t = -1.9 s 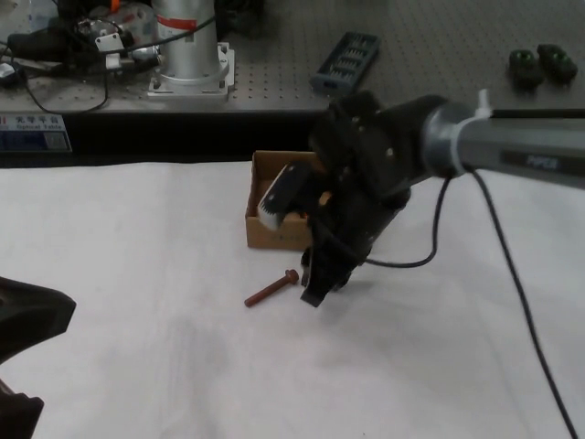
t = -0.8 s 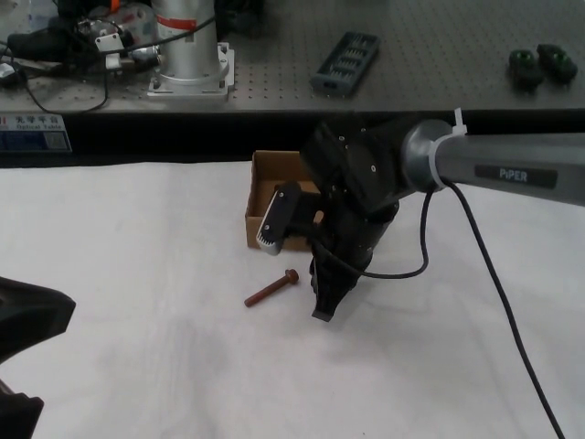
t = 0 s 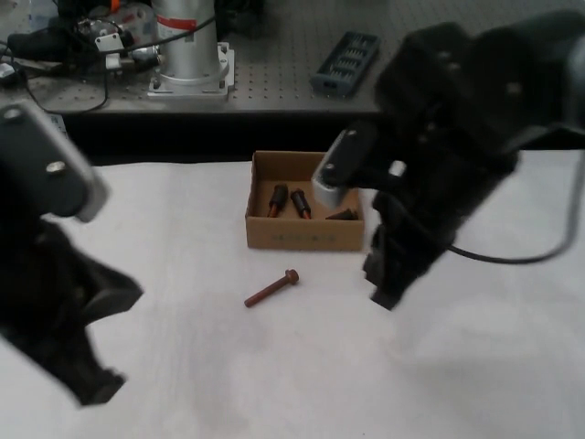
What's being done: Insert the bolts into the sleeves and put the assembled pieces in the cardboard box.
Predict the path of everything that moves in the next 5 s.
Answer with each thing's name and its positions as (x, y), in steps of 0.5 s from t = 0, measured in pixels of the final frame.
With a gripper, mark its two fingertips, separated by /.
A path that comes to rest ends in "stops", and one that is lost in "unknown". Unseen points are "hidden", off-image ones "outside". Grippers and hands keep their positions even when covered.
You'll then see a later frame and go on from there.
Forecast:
reddish-brown bolt: (272, 288) (272, 288) (272, 288) (272, 288) (272, 288) (272, 287) (265, 273) (268, 199) (249, 165) (288, 108) (314, 69)
black sleeve: hidden (469, 330) (505, 372) (501, 373) (499, 374) (499, 374) (501, 373) (460, 345) (376, 265) (341, 217) (337, 185)
left gripper: (138, 295)/(120, 380) (254, 272)/(245, 316) (281, 248)/(287, 275) (278, 265)/(293, 285) (274, 275)/(291, 291) (274, 281)/(282, 290) (270, 267)/(276, 275) (278, 184)/(282, 195) (261, 146)/(263, 162) (300, 77)/(305, 87) (324, 37)/(330, 46)
right gripper: (369, 278)/(366, 266) (469, 350)/(462, 329) (504, 395)/(495, 372) (499, 396)/(491, 374) (497, 397)/(489, 375) (497, 398)/(489, 376) (499, 397)/(490, 374) (452, 363)/(447, 342) (366, 280)/(361, 262) (331, 227)/(329, 211) (325, 193)/(325, 179)

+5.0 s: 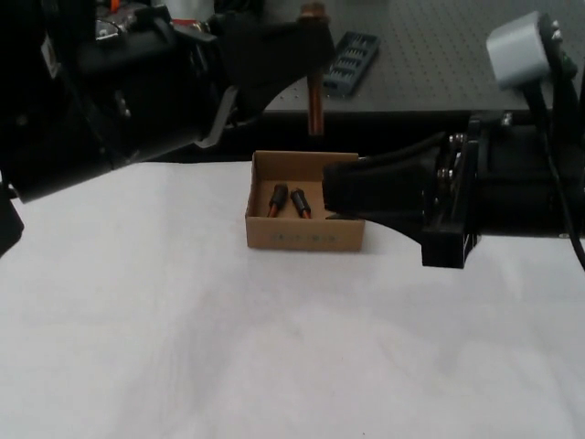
reddish-brown bolt: (314, 69) (313, 65) (312, 62) (315, 66) (319, 69) (326, 78) (336, 98) (346, 118) (343, 128) (331, 132) (320, 142)
black sleeve: (337, 185) (330, 164) (323, 143) (322, 140) (323, 139) (329, 138) (337, 139) (345, 139) (341, 136) (329, 130) (318, 133)
left gripper: (324, 37)/(330, 46) (322, 30)/(328, 38) (320, 22)/(326, 30) (323, 25)/(330, 34) (327, 29)/(333, 37) (332, 39)/(339, 48) (340, 59)/(349, 68) (349, 80)/(358, 89) (278, 117)/(311, 131) (154, 166)/(227, 187) (52, 213)/(152, 239)
right gripper: (325, 193)/(325, 179) (319, 172)/(319, 159) (312, 152)/(312, 138) (311, 149)/(311, 135) (312, 147)/(312, 133) (317, 146)/(317, 133) (324, 146)/(324, 133) (332, 146)/(332, 133) (328, 142)/(329, 130) (317, 136)/(319, 126) (309, 138)/(311, 128)

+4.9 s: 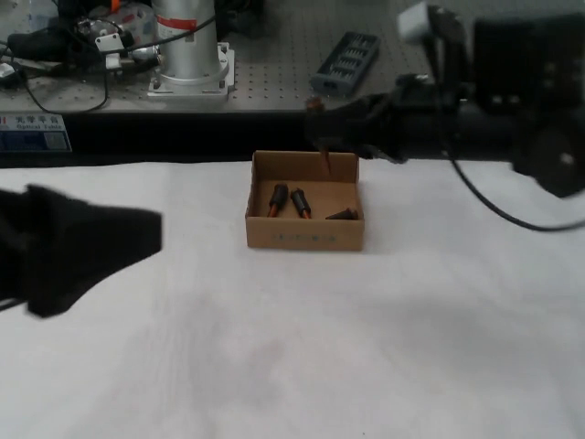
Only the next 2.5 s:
reddish-brown bolt: (321, 135) (318, 167) (320, 191) (329, 195) stops
black sleeve: (319, 126) (316, 159) (316, 186) (325, 191) stops
left gripper: (55, 206)/(159, 232) (39, 242)/(122, 266) (32, 258)/(108, 285) (25, 269)/(101, 300) (18, 315)/(113, 346) (15, 379)/(140, 410)
right gripper: (309, 132)/(312, 123) (308, 161)/(310, 151) (303, 175)/(304, 158) (306, 171)/(308, 146) (377, 230)/(386, 203) (488, 334)/(509, 310)

